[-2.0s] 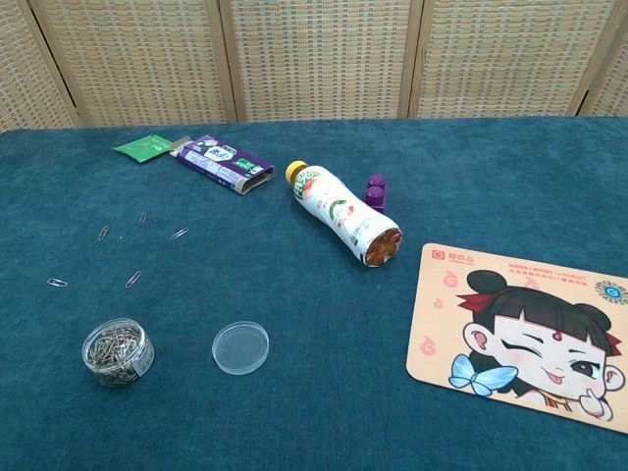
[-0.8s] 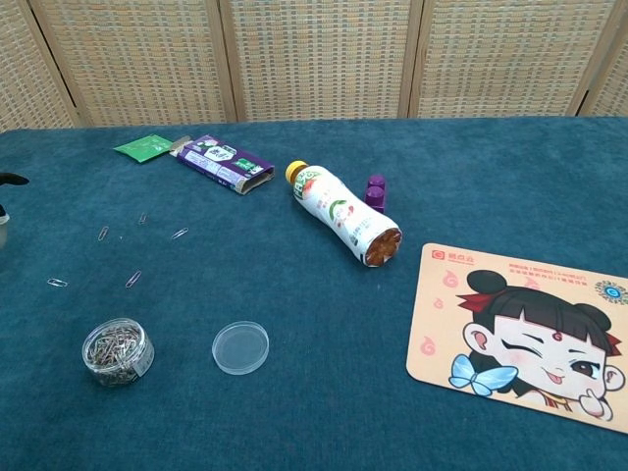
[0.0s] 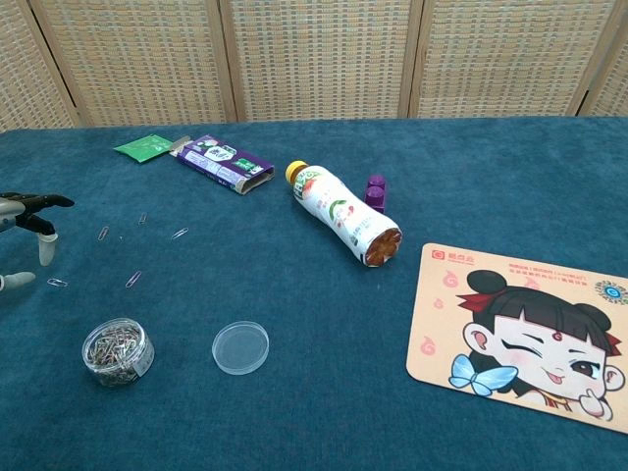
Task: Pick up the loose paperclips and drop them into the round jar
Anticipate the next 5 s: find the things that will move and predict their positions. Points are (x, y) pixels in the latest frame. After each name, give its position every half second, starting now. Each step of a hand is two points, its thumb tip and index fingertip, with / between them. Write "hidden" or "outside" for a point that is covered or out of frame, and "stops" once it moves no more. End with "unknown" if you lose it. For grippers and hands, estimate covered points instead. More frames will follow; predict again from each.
silver paperclip: (57, 283) (57, 283) (58, 283) (56, 283) (55, 274) (53, 261) (70, 302) (87, 323) (111, 346) stops
five-fingered robot hand: (34, 276)/(45, 265) (54, 286)/(64, 276) (56, 286)/(65, 280) (56, 286)/(61, 281) (56, 277)/(58, 274) (60, 264)/(60, 261) (76, 305)/(78, 302) (90, 327)/(95, 322) (95, 345)/(152, 289) (57, 258)/(96, 210) (46, 224)/(62, 198)

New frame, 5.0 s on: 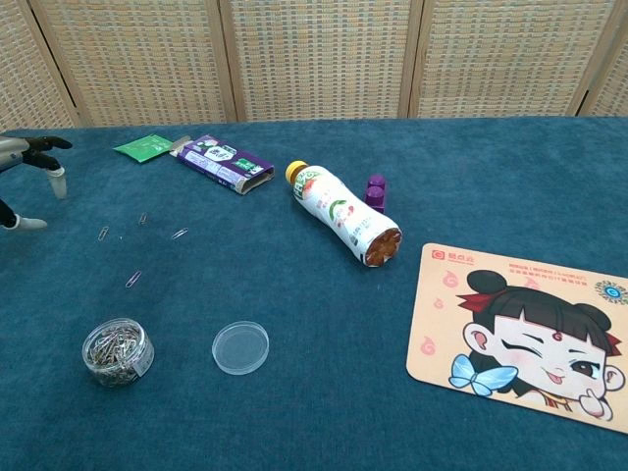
five-fingered robot hand: (46, 224)/(62, 198) (54, 184)/(83, 216) (66, 188)/(96, 219) (81, 197)/(108, 226) (88, 204)/(117, 233) (69, 189)/(99, 220) (74, 201)/(101, 232) (76, 199)/(106, 229) (80, 233)/(95, 213) (86, 234)/(94, 220) (93, 236)/(100, 226)

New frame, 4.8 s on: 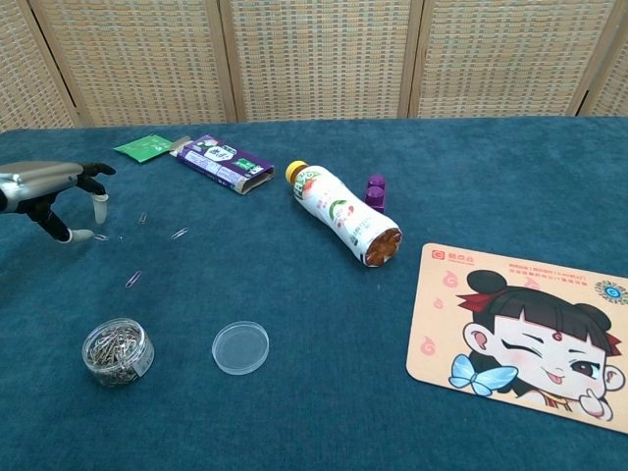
silver paperclip: (101, 237) (101, 237) (101, 237) (100, 239) (103, 235) (110, 260) (109, 294) (104, 324) (118, 344) stops
five-fingered robot hand: (92, 234)/(100, 223) (94, 239)/(100, 230) (97, 242)/(101, 235) (98, 241)/(100, 238) (101, 236)/(102, 234) (108, 261)/(111, 259) (108, 294)/(111, 292) (103, 325)/(108, 323) (99, 350)/(140, 319) (52, 298)/(123, 204) outside

